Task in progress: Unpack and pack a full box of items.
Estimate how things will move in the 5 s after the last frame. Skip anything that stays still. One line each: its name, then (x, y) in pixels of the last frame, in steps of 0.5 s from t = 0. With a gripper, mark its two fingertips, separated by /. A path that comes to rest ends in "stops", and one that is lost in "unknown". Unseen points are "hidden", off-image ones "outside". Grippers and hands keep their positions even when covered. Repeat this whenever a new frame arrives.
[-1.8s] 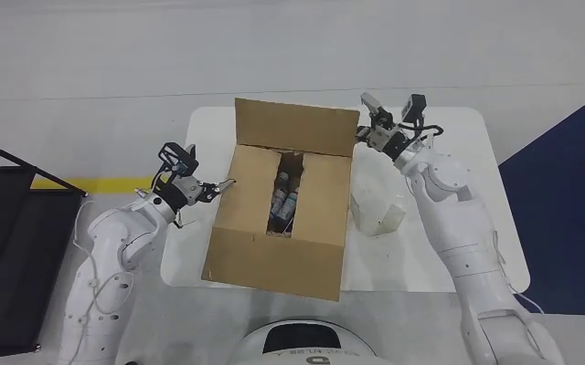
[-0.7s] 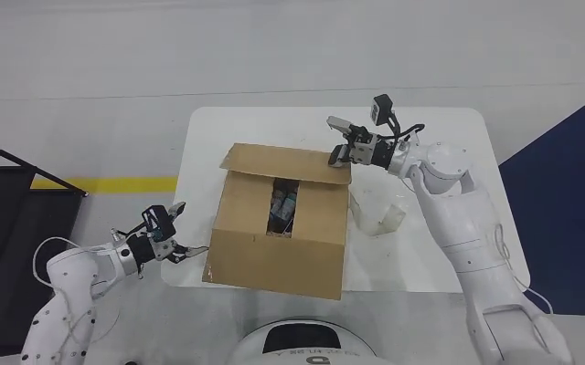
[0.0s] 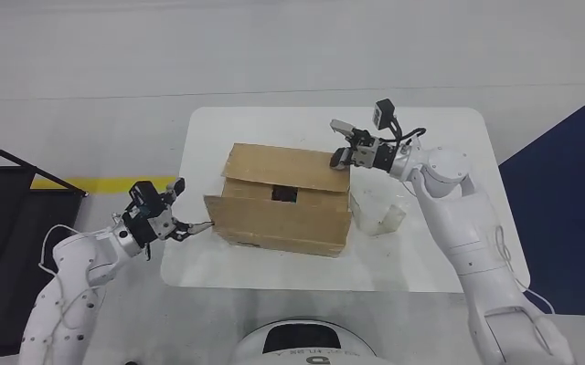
brown cardboard box: (283, 201) (284, 195) (285, 191) stops
robot's left gripper: (181, 177)/(213, 224) (179, 151)/(220, 190) (181, 136)/(226, 176) (186, 121)/(231, 168) (212, 113)/(253, 154) (205, 115)/(249, 151) (144, 114)/(198, 139) (151, 135)/(200, 159) (137, 139)/(188, 158) (128, 142)/(180, 160) (128, 142)/(180, 159)
robot's right gripper: (330, 121)/(330, 157) (333, 124)/(333, 158) (333, 122)/(334, 157) (335, 118)/(335, 153) (336, 122)/(336, 155) (368, 99)/(351, 138) (361, 98)/(353, 140) (319, 95)/(324, 137) (278, 94)/(300, 132) (271, 65)/(287, 106) (254, 86)/(278, 124)

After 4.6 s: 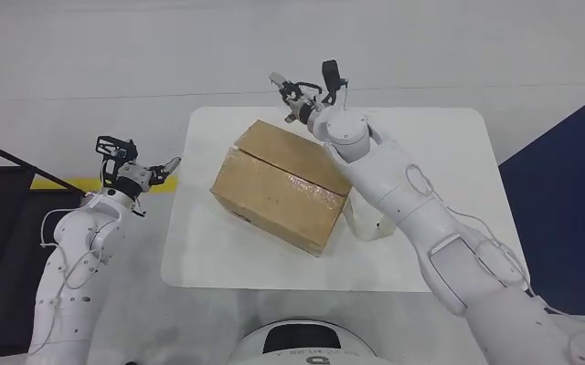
clear tape strip: (369, 226) (369, 225) (369, 224) (369, 224) (369, 224) (369, 224) (369, 224) (367, 224) (362, 218) (364, 201) (354, 189)
robot's left gripper: (128, 142)/(180, 160) (128, 141)/(180, 159) (131, 121)/(187, 146) (191, 124)/(237, 160) (201, 129)/(245, 160) stops
robot's right gripper: (270, 73)/(290, 112) (250, 89)/(273, 128) (240, 105)/(263, 145) (281, 76)/(283, 115) (328, 100)/(319, 137) (344, 131)/(351, 148) (344, 146)/(364, 157) (352, 216)/(395, 196) (334, 220)/(379, 201) (349, 191)/(397, 189) (323, 186)/(377, 178)

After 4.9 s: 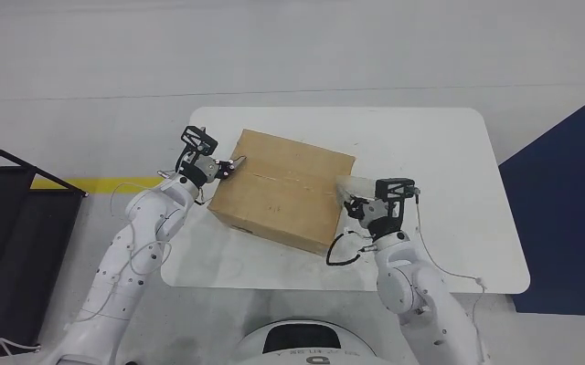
clear tape strip: (360, 189) (327, 188) (319, 186) (310, 185) (304, 193) (303, 195) (304, 191) (305, 188) (305, 187) (303, 185) (299, 184)
robot's right gripper: (333, 185)/(384, 181) (284, 188)/(342, 171) (232, 181)/(291, 154) (244, 162)/(311, 142) (283, 186)/(335, 179) (316, 194)/(353, 196) (313, 190)/(340, 190) (320, 184)/(344, 187) (306, 179)/(328, 186) (316, 174)/(334, 183) (306, 167)/(320, 183)

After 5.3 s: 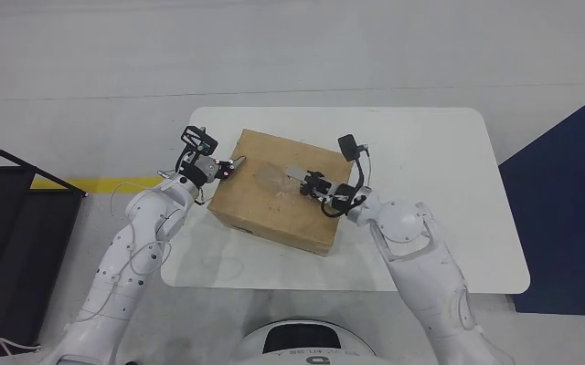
robot's left gripper: (201, 129)/(246, 159) (202, 126)/(248, 159) (183, 123)/(233, 152) (189, 137)/(233, 165) (198, 134)/(241, 166) (189, 131)/(233, 161) (166, 129)/(216, 153) (167, 137)/(204, 146) (185, 147)/(213, 151) (221, 165)/(219, 151) (231, 158)/(231, 152)
robot's right gripper: (284, 168)/(305, 183) (271, 166)/(293, 180) (262, 167)/(287, 180) (239, 164)/(269, 177) (226, 154)/(258, 168) (199, 156)/(229, 162) (216, 136)/(236, 148) (269, 138)/(274, 148) (282, 141)/(310, 147) (306, 141)/(327, 148) (313, 142)/(332, 149)

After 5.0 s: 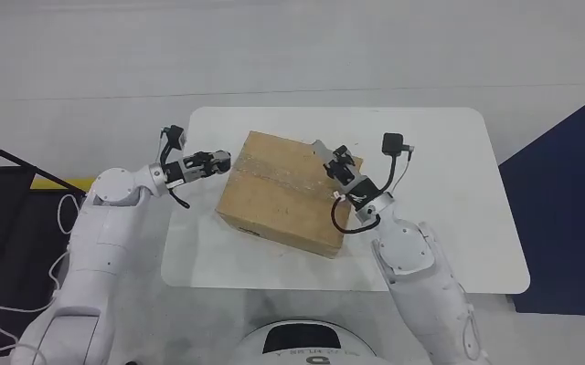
robot's left gripper: (231, 158)/(231, 152) (228, 155)/(228, 154) (217, 157)/(217, 157) (219, 159)/(220, 159) (221, 161)/(221, 161) stops
robot's right gripper: (313, 142)/(332, 149) (315, 146)/(330, 154) (315, 147)/(329, 155) (319, 148)/(331, 156) (319, 150)/(330, 157) (316, 162)/(321, 169) (322, 177)/(329, 189) (297, 171)/(311, 188) (270, 163)/(292, 182) (250, 157)/(275, 179) (238, 149)/(262, 176)

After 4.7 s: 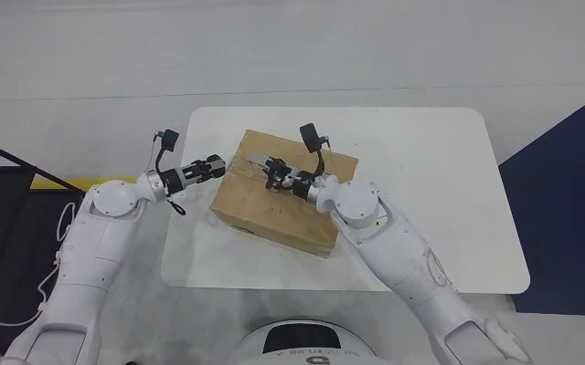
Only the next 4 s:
robot's left gripper: (226, 162)/(226, 162) (223, 162)/(223, 162) (222, 165)/(222, 165) (220, 166)/(222, 164) (183, 158)/(184, 145) (166, 162)/(167, 150) stops
robot's right gripper: (247, 154)/(271, 178) (233, 144)/(257, 172) (217, 142)/(243, 170) (206, 139)/(233, 168) (214, 128)/(229, 158) (295, 152)/(294, 177) (253, 144)/(270, 175) (203, 130)/(232, 161) (213, 134)/(241, 167)

